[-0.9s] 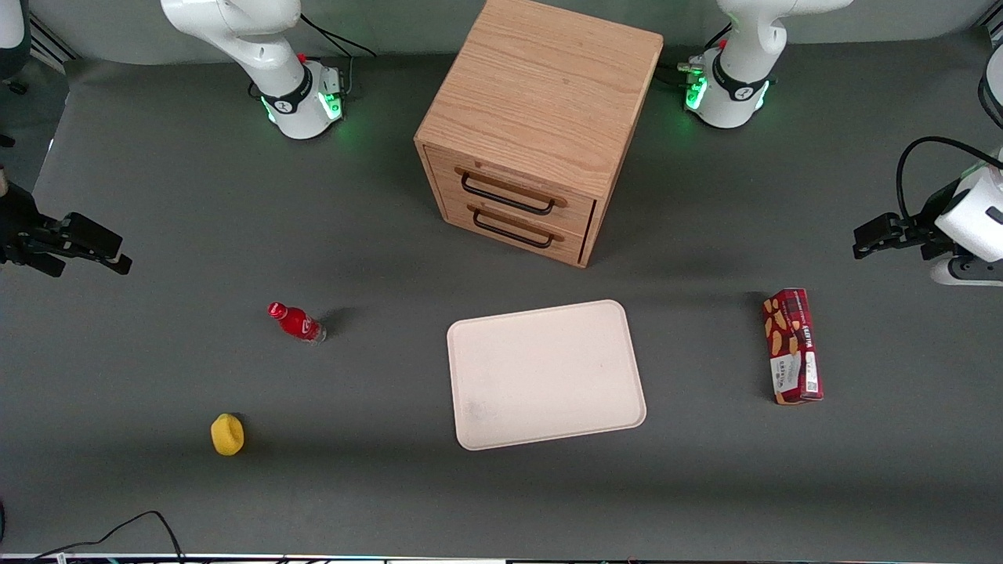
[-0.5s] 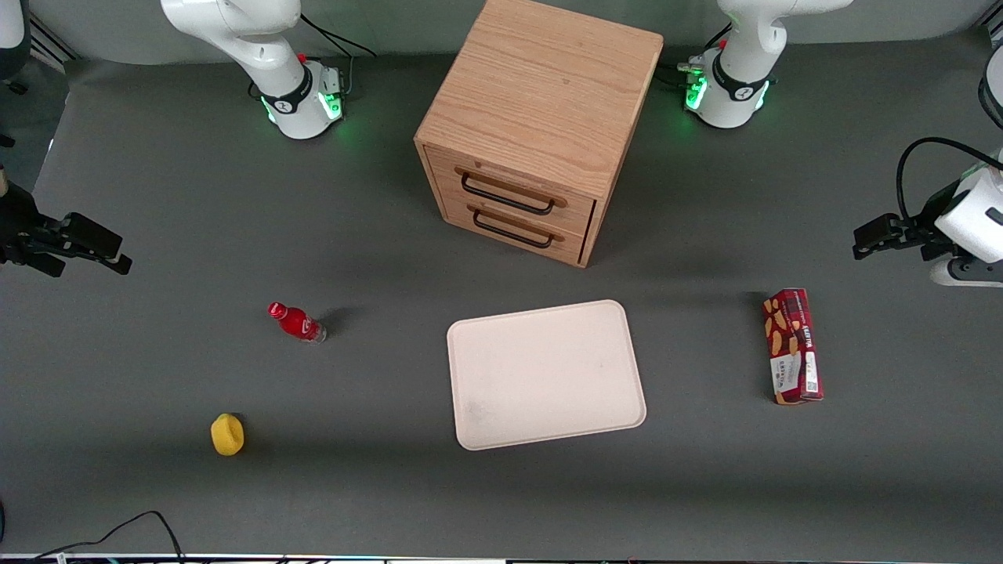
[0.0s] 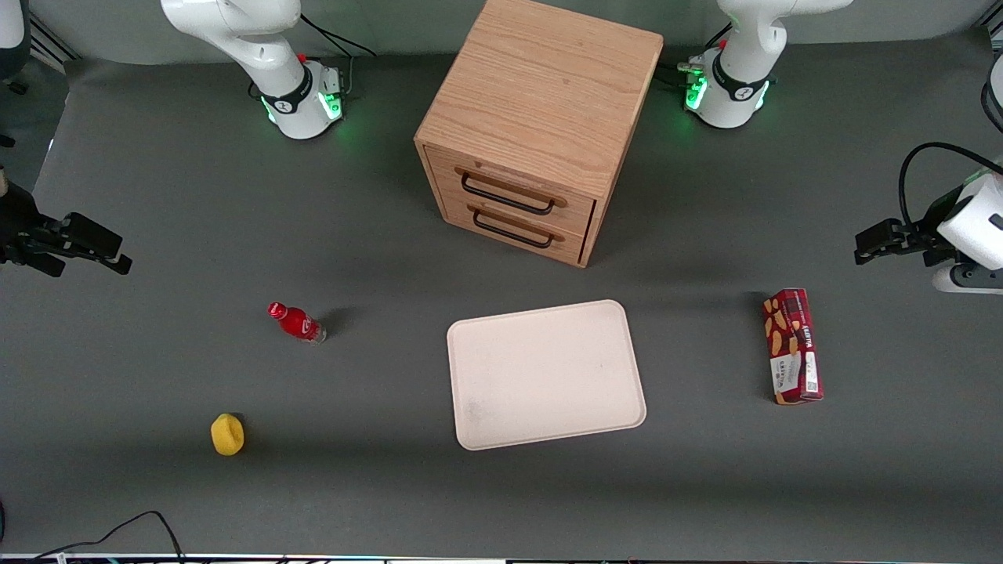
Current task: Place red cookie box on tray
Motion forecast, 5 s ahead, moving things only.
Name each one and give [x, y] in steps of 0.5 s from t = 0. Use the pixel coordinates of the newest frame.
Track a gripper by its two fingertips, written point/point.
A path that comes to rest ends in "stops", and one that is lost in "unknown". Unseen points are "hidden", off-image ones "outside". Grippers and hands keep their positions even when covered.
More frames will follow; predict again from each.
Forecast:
red cookie box: [791, 346] [791, 346] [791, 346] [791, 346] [791, 346] [790, 349] [774, 357] [678, 357] [619, 355] stops
gripper: [859, 259]/[923, 261] [858, 259]/[922, 261] [857, 257]/[920, 259] [844, 274]/[904, 275] [800, 341]/[850, 343] [784, 366]/[815, 368] [785, 375]/[792, 375] [686, 376]/[690, 375] [624, 374]/[628, 373] [618, 383]/[635, 381] [611, 378]/[657, 370]

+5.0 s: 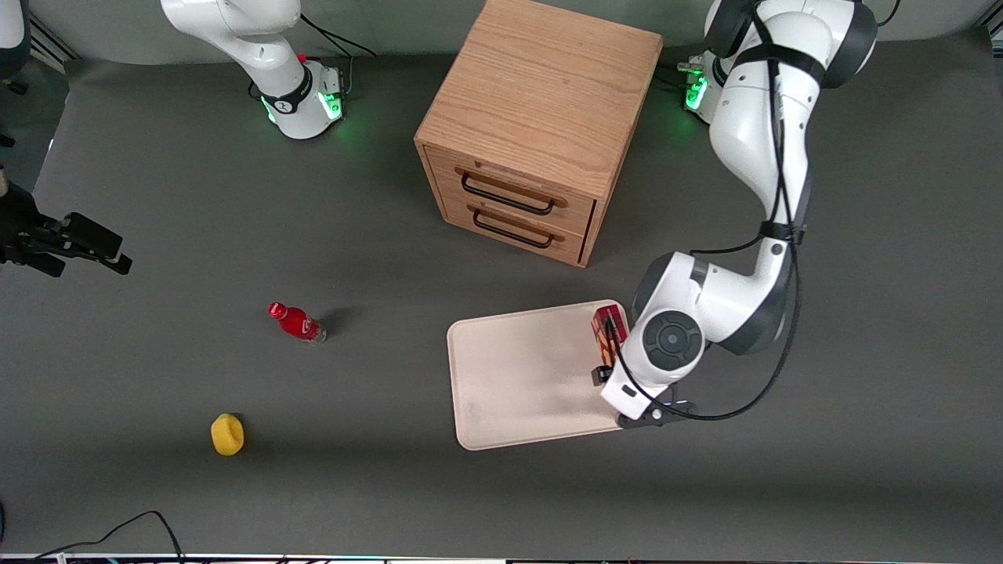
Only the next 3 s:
gripper: [608, 379]/[653, 372] [682, 365]/[733, 360] [785, 323]/[836, 328] [841, 293]/[898, 298] [872, 261]/[936, 266] [875, 246]/[941, 252] [863, 248]/[927, 254]

